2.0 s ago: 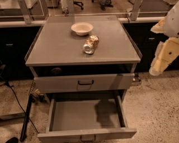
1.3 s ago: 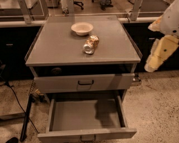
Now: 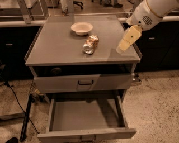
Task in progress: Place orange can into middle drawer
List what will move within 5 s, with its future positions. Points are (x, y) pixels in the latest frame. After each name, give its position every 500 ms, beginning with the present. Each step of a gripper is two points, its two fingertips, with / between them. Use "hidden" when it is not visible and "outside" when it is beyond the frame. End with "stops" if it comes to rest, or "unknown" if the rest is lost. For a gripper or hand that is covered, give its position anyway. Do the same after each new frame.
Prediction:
robot gripper: (119, 52)/(120, 45) (113, 51)/(114, 44) (113, 51)/(114, 45) (109, 51)/(110, 45) (103, 50)/(104, 44) (98, 49)/(100, 43) (95, 49)/(96, 43) (93, 50)/(95, 43) (91, 51)/(93, 43) (89, 52)/(91, 43) (86, 53)/(89, 42)

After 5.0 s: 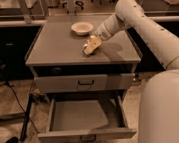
orange can: (91, 45) (91, 45) (90, 44) (90, 44) (90, 44) (92, 44) (97, 45) (106, 47) (110, 49) (112, 55) (117, 67)
robot gripper: (86, 53)/(89, 42) (85, 53)/(89, 41) (85, 52)/(89, 40) (85, 52)/(89, 40) (85, 52)/(89, 40) (87, 52)/(91, 40) (92, 53)/(97, 40) (100, 56)/(105, 41) (104, 58)/(109, 43) (107, 64)/(111, 47) (113, 79)/(115, 58)

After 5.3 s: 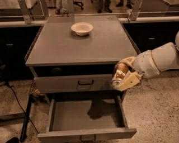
orange can: (120, 76) (116, 81) (112, 87) (108, 93) (105, 101) (100, 108) (97, 112) (94, 114) (92, 112) (90, 111) (88, 111)
robot gripper: (117, 88)/(117, 65) (113, 94)/(114, 70) (109, 100)/(111, 75) (105, 106)/(108, 80) (103, 113)/(105, 88) (98, 120)/(100, 96) (95, 124)/(97, 100) (93, 125)/(96, 102) (90, 123)/(93, 101) (88, 121)/(91, 101) (86, 121)/(89, 101)

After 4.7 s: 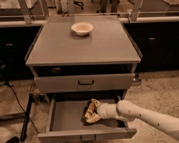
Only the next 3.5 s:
orange can: (90, 111) (88, 112) (86, 113) (84, 114) stops
robot gripper: (87, 121)/(91, 101) (86, 122)/(89, 102) (84, 122)/(87, 103) (83, 123)/(86, 104) stops

